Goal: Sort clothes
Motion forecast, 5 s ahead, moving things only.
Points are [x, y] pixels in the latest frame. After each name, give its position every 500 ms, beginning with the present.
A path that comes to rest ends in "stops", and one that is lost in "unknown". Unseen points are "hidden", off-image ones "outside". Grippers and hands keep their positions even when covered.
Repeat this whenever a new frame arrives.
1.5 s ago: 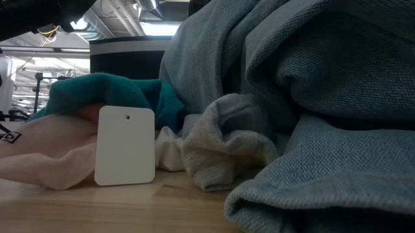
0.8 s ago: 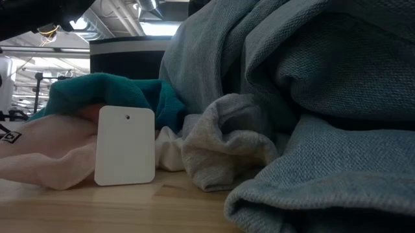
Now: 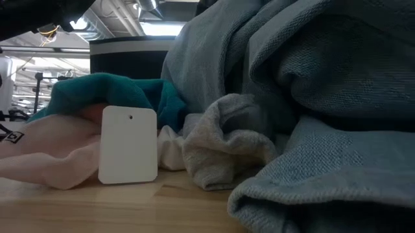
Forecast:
dark plaid garment: [227, 23] [208, 25] [189, 27] [187, 30] [185, 33] [182, 38] [179, 50] stops

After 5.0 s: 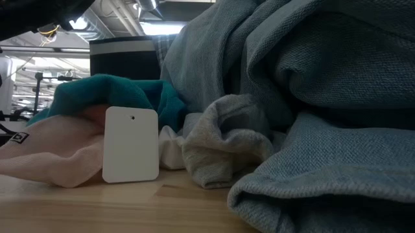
dark plaid garment: [178, 52] [178, 52] [185, 45] [192, 34] [187, 31] [184, 32] [180, 32] [179, 41] [180, 50] stops

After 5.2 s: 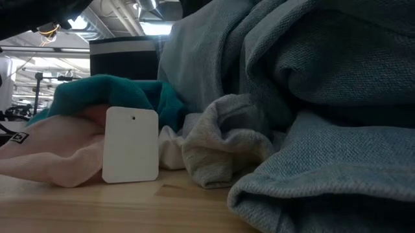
dark plaid garment: [180, 50] [180, 50] [182, 47] [175, 36] [181, 29] [197, 23] hidden hidden hidden hidden hidden

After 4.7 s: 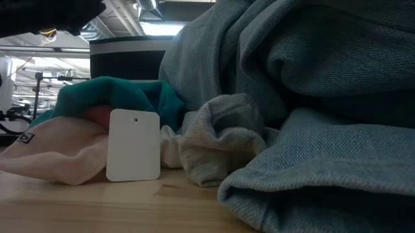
light blue jeans: [305, 100] [305, 100] [305, 100] [305, 100] [305, 100] [305, 100] [304, 100] [307, 100] [314, 102] [312, 102] [303, 101]

